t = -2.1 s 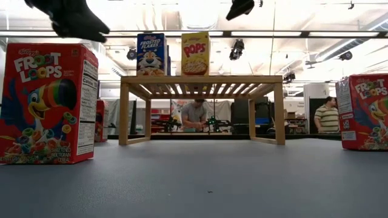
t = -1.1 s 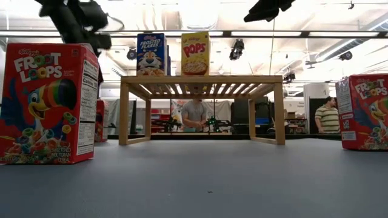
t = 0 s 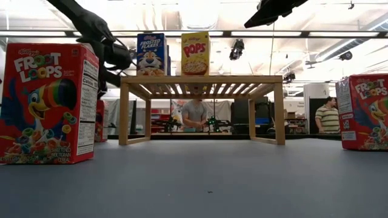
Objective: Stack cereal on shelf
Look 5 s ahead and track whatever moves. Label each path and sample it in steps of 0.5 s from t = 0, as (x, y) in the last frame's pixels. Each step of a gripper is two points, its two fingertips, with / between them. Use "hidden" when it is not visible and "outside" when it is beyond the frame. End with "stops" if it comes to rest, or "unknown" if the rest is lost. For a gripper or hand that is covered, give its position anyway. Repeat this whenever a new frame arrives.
red Froot Loops box: (93, 121) (91, 120) (85, 109) (92, 76) (99, 42) (109, 17) (133, 26) (152, 34) (151, 40) (156, 40) (164, 36)
robot's left gripper: (94, 112)/(90, 113) (93, 114)/(91, 114) (89, 107)/(87, 106) (85, 82)/(84, 77) (83, 44)/(80, 34) (108, 18)/(103, 5) (135, 33)/(133, 21) (151, 34)/(150, 23) (159, 31)/(158, 20) (163, 28)/(163, 18) (166, 25)/(165, 15)
robot's right gripper: (249, 20)/(244, 25) (249, 20)/(244, 25) (249, 20)/(244, 25) (248, 18)/(243, 23) (232, 4)/(229, 12) outside/(211, 6) (192, 7)/(192, 19) (176, 25)/(179, 37) (175, 21)/(177, 34) (175, 20)/(177, 34) (174, 19)/(178, 38)

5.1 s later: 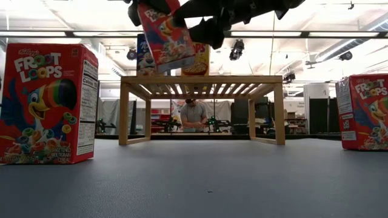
red Froot Loops box: (166, 36) (169, 34) (169, 34) (174, 31) (192, 23) (219, 20) (240, 25) (237, 57) (232, 65) (233, 66) (234, 68)
robot's left gripper: (167, 23)/(166, 13) (169, 19)/(168, 9) (169, 19)/(168, 9) (162, 18)/(159, 0) (151, 6)/outside outside outside outside outside stops
robot's right gripper: (174, 19)/(178, 38) (175, 18)/(176, 34) (175, 21)/(176, 32) (177, 24)/(177, 33) outside/(197, 1) outside (246, 18)/(245, 22) (241, 54)/(240, 57) (237, 61)/(236, 64) (239, 67)/(237, 70) (241, 59)/(239, 65)

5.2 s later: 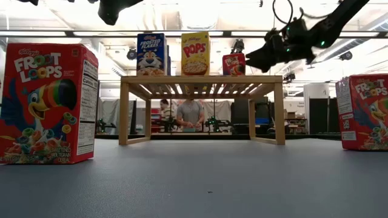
robot's left gripper: outside (145, 13)/outside (143, 14)/outside (154, 15)/outside outside outside outside outside outside outside (158, 2)/outside
robot's right gripper: (245, 54)/(243, 59) (262, 25)/(258, 32) (277, 8)/(269, 19) (263, 35)/(262, 40) (248, 65)/(254, 65) (242, 74)/(248, 75) (244, 73)/(250, 74) (253, 61)/(258, 63) (313, 27)/(304, 41) (318, 24)/(309, 39) (330, 49)/(313, 63)

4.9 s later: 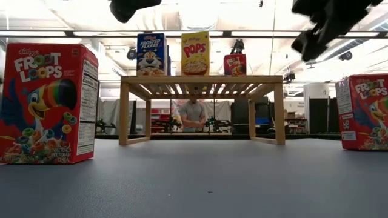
red Froot Loops box: (366, 113) (366, 113) (366, 113) (366, 113) (366, 113) (366, 113) (367, 113) (367, 113) (367, 113) (358, 100) (335, 77)
robot's left gripper: (158, 1)/outside (157, 7)/outside (156, 17)/outside (156, 17)/outside (157, 16)/outside (157, 16)/outside (156, 16)/outside stops
robot's right gripper: (316, 43)/(301, 58) (361, 45)/(343, 59) (368, 60)/(349, 73) (382, 77)/(356, 90) (380, 88)/(361, 95) (363, 68)/(349, 77) (357, 48)/(342, 60) (377, 76)/(354, 87) (380, 88)/(361, 94) (378, 89)/(364, 94) (338, 51)/(329, 59)

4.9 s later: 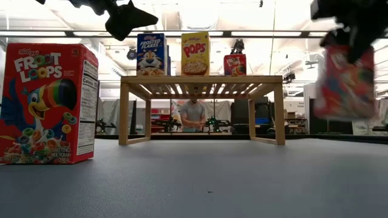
red Froot Loops box: (346, 82) (292, 57) (248, 39) (245, 50) (242, 61) stops
robot's left gripper: (156, 19)/outside (157, 15)/outside (157, 12)/outside (157, 12)/outside (156, 15)/outside (156, 16)/outside (155, 17)/outside (155, 17)/outside (117, 46)/(107, 24) (74, 27)/outside (57, 58)/(22, 23)
robot's right gripper: (353, 62)/(342, 70) (283, 17)/(278, 22) (249, 26)/(247, 28) (246, 45)/(243, 46) (244, 54)/(241, 55) (244, 50)/(241, 52) (246, 34)/(244, 36) (253, 14)/(251, 18) outside/(251, 1) outside/(253, 6) outside/(259, 4)

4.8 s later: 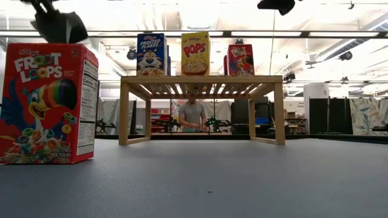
red Froot Loops box: (48, 104) (48, 104) (48, 104) (49, 104) (51, 104) (63, 95) (114, 53) (142, 33) (142, 38) (141, 41) (140, 41)
robot's left gripper: (62, 41)/(31, 1) (51, 58)/(18, 33) (17, 83)/outside (36, 108)/outside (60, 95)/(29, 80) (65, 82)/(46, 70) (113, 43)/(106, 30) (139, 23)/(136, 8) (139, 28)/(137, 14) (138, 32)/(136, 19) (138, 32)/(135, 19)
robot's right gripper: outside/(255, 6) (267, 4)/(262, 12) outside/(260, 4) outside/(255, 7) (249, 4)/(246, 13) (246, 0)/(241, 10) (253, 23)/(245, 39) (209, 42)/(206, 57) (184, 38)/(181, 55) (177, 41)/(176, 57) (178, 54)/(178, 58)

